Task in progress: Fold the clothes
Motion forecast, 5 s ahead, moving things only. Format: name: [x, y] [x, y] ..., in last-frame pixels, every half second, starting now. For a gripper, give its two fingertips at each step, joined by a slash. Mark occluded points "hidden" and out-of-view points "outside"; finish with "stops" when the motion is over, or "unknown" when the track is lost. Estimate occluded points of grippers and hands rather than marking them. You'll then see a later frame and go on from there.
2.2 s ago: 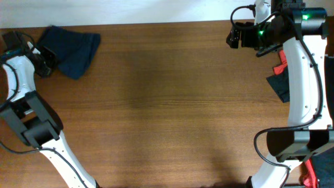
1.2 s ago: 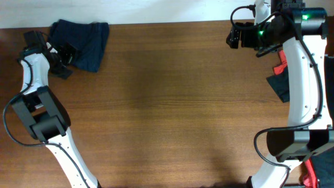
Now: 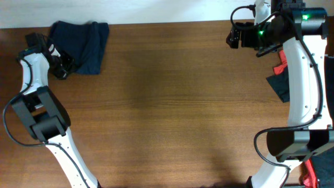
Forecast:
robot's left gripper: [79, 67]/[79, 67] [59, 66]/[65, 59] [53, 82]/[70, 64] [57, 83]/[76, 67] [63, 86]/[83, 71] [96, 96]/[118, 87] [110, 95]/[132, 90] stops
robot's right gripper: [227, 41]/[253, 44] [227, 41]/[253, 44] [227, 41]/[253, 44] [227, 41]/[253, 44] [227, 41]/[253, 44] [227, 41]/[253, 44] [227, 41]/[253, 44] [227, 41]/[253, 44] [227, 41]/[253, 44] [226, 41]/[251, 44] [206, 71]/[237, 55]

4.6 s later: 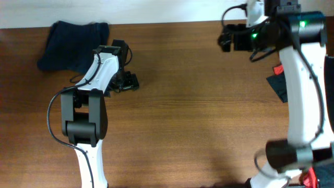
robot's left gripper: [110, 95]/[132, 90] [110, 95]/[132, 90] [110, 95]/[132, 90] [110, 95]/[132, 90] [110, 95]/[132, 90] [110, 95]/[132, 90] [110, 95]/[132, 90] [110, 95]/[132, 90] [101, 66]/[130, 58] [90, 84]/[120, 76] [94, 109]/[119, 101]
robot's right gripper: [217, 42]/[244, 42] [212, 82]/[244, 65] [250, 120]/[287, 96] [251, 111]/[289, 97] [237, 109]/[268, 103] [231, 114]/[258, 111] stops

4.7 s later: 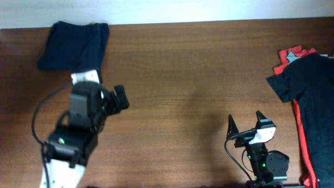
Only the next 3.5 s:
robot's left gripper: [91, 95]/[119, 86] [92, 115]/[116, 108] [80, 128]/[103, 117] [72, 125]/[99, 117] stops

